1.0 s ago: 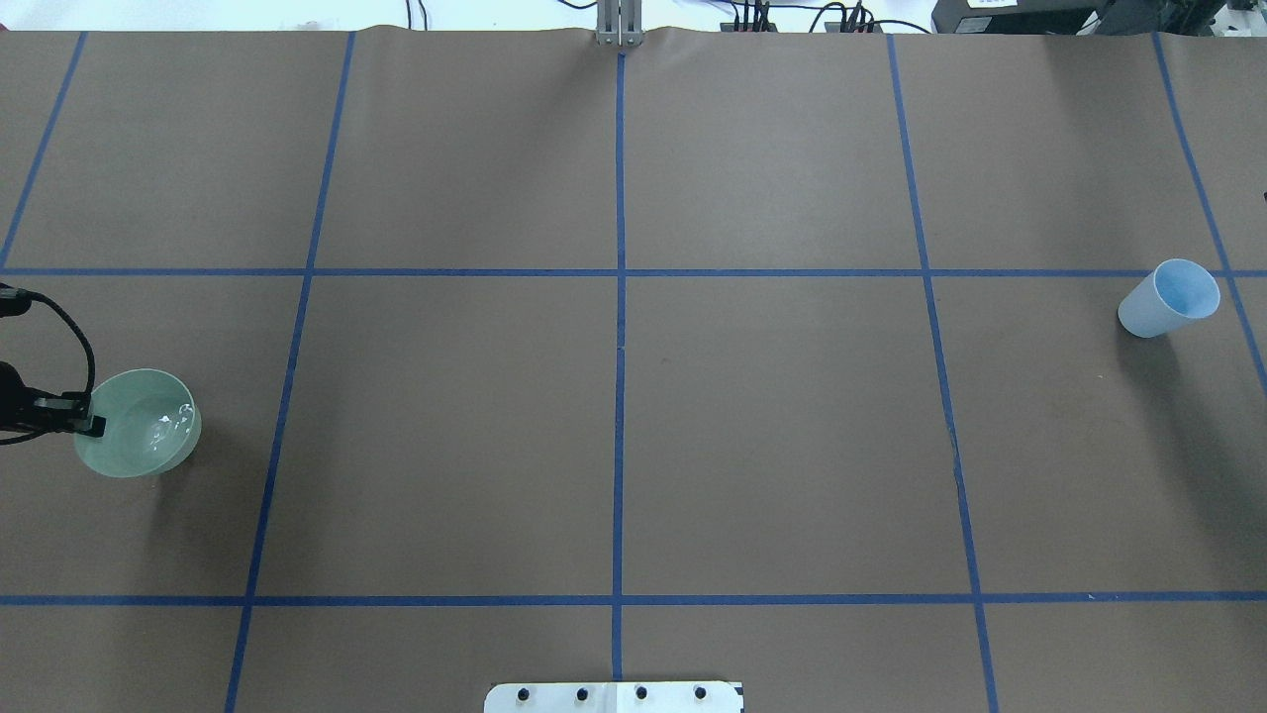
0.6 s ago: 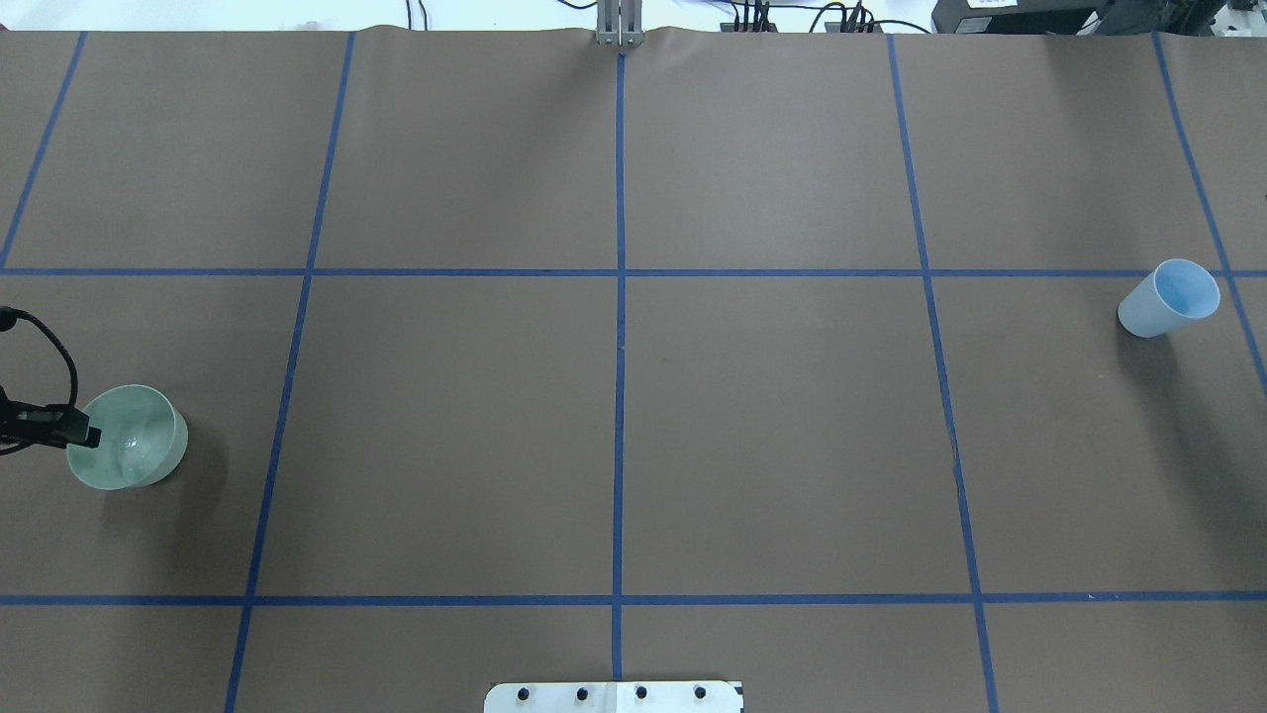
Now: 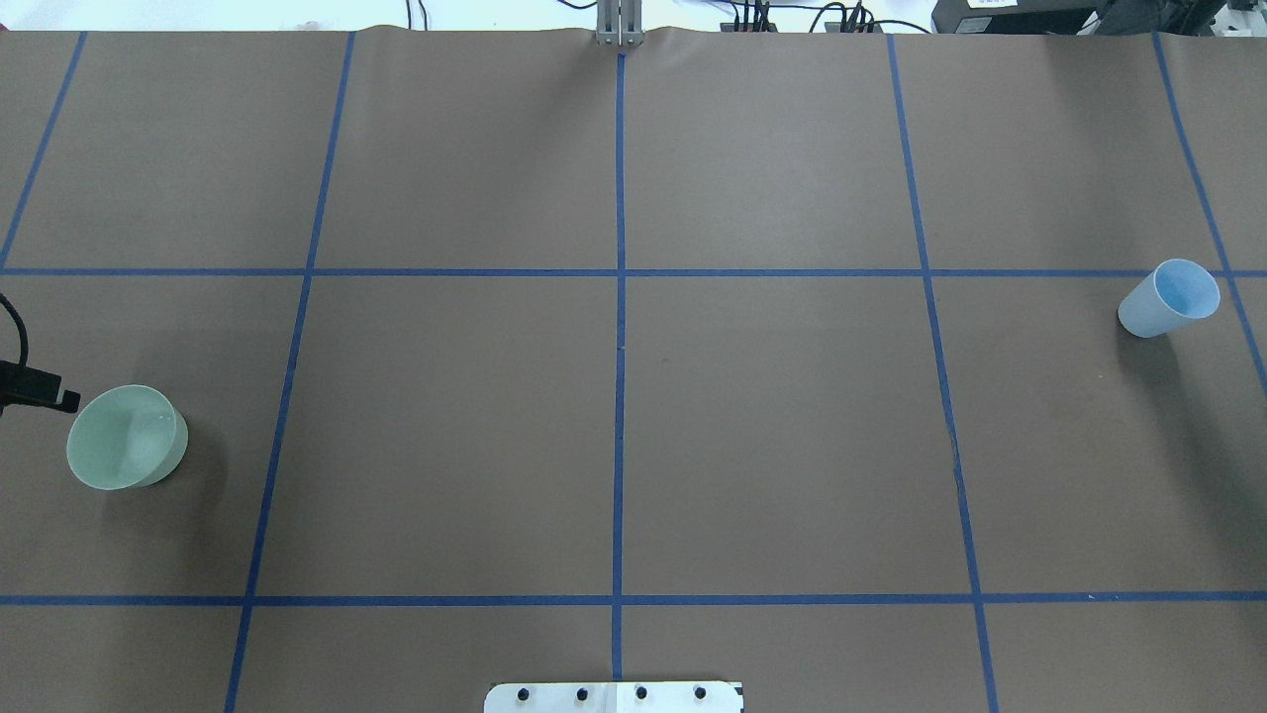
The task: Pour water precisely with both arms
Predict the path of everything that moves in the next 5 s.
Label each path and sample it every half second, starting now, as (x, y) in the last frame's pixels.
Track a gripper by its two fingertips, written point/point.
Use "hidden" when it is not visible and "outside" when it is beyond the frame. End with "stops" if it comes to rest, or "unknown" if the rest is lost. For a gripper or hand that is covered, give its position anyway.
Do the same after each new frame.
robot's left gripper: outside/(69, 388) outside outside outside outside outside outside outside outside outside outside

